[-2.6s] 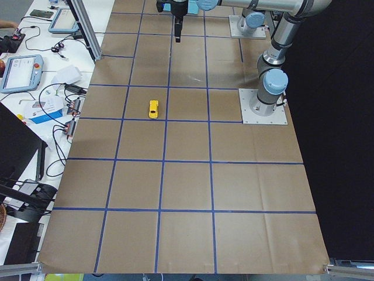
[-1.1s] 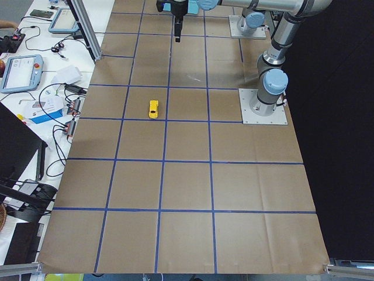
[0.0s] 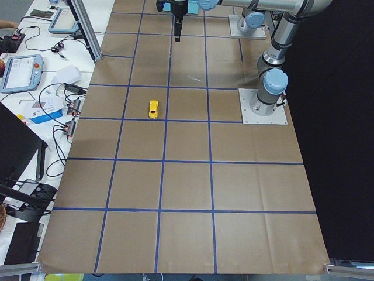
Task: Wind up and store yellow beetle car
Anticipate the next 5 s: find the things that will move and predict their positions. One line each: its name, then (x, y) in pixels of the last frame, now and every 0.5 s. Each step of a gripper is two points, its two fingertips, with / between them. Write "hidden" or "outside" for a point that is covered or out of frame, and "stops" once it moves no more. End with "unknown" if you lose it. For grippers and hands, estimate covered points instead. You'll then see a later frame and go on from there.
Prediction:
robot's left gripper: (178, 42)/(179, 31) (178, 42)/(179, 31) (178, 42)/(179, 31) (178, 42)/(180, 31) (179, 44)/(182, 33) (181, 46)/(184, 35) (180, 57)/(186, 46) (174, 69)/(183, 59) (169, 82)/(183, 74) (166, 89)/(182, 86) (161, 93)/(177, 93)

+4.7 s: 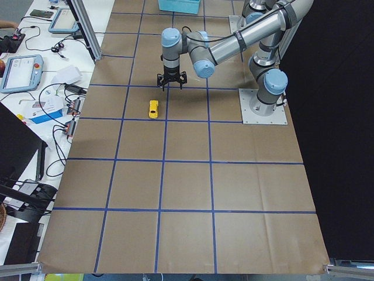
yellow beetle toy car: (154, 109) (154, 109) (154, 109) (154, 109) (153, 109) (152, 109) (152, 108) (151, 107) (151, 102) (152, 96) (153, 94)
robot's left gripper: (165, 90)/(181, 89) (157, 95)/(173, 97) (144, 98)/(160, 101) (143, 103)/(158, 104) (146, 106)/(161, 106) (148, 107)/(158, 107) (149, 108)/(157, 108) (148, 107)/(155, 107) (148, 98)/(154, 99) (149, 93)/(156, 94) (151, 93)/(157, 93)

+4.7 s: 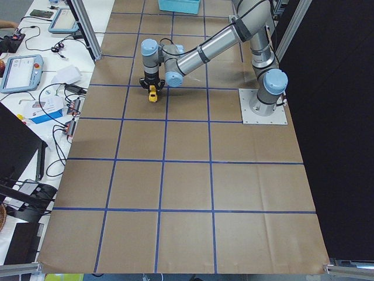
yellow beetle toy car: (153, 94) (153, 94) (153, 94) (153, 94) (153, 95) (153, 96) (153, 98) (153, 99) (153, 101) (153, 103) (153, 105)
robot's left gripper: (150, 93)/(157, 93) (151, 93)/(157, 93) (151, 93)/(157, 94) (151, 93)/(157, 94) (151, 94)/(157, 95) (151, 95)/(157, 96) (151, 98)/(157, 98) (150, 99)/(157, 99) (150, 101)/(157, 102) (150, 103)/(157, 103) (150, 105)/(157, 105)

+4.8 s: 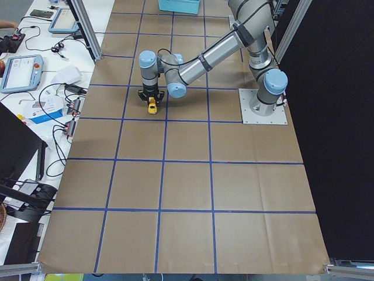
robot's left gripper: (150, 104)/(157, 105) (150, 105)/(157, 106) (150, 106)/(157, 106) (150, 108)/(157, 109) (150, 109)/(157, 109) (150, 109)/(157, 109) (150, 109)/(157, 109) (146, 105)/(161, 105) (155, 85)/(171, 81) (166, 70)/(181, 62) (166, 72)/(178, 62)

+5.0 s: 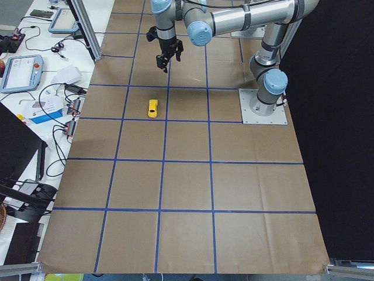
robot's left gripper: (167, 72)/(178, 62) (159, 84)/(170, 73) (154, 96)/(165, 85) (150, 107)/(162, 97) (146, 113)/(158, 104) (141, 117)/(154, 109) (142, 120)/(154, 113) (139, 121)/(152, 114) (139, 121)/(152, 114) (138, 118)/(151, 110) (137, 117)/(150, 109)

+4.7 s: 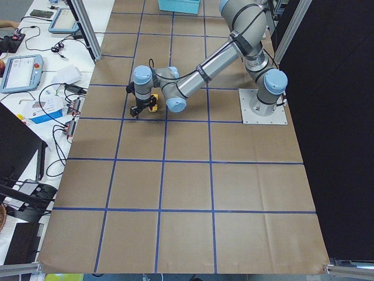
yellow beetle toy car: (153, 103) hidden hidden hidden hidden (157, 45) (157, 44) stops
robot's left gripper: (138, 117)/(151, 110) (138, 115)/(151, 107) (147, 106)/(158, 96) (155, 90)/(163, 78) (166, 65)/(171, 53) (175, 50)/(176, 38) (178, 46)/(178, 34) stops
robot's right gripper: outside outside outside outside outside outside outside (175, 1)/outside (167, 13)/(158, 7) (167, 26)/(156, 21) (166, 34)/(154, 31)

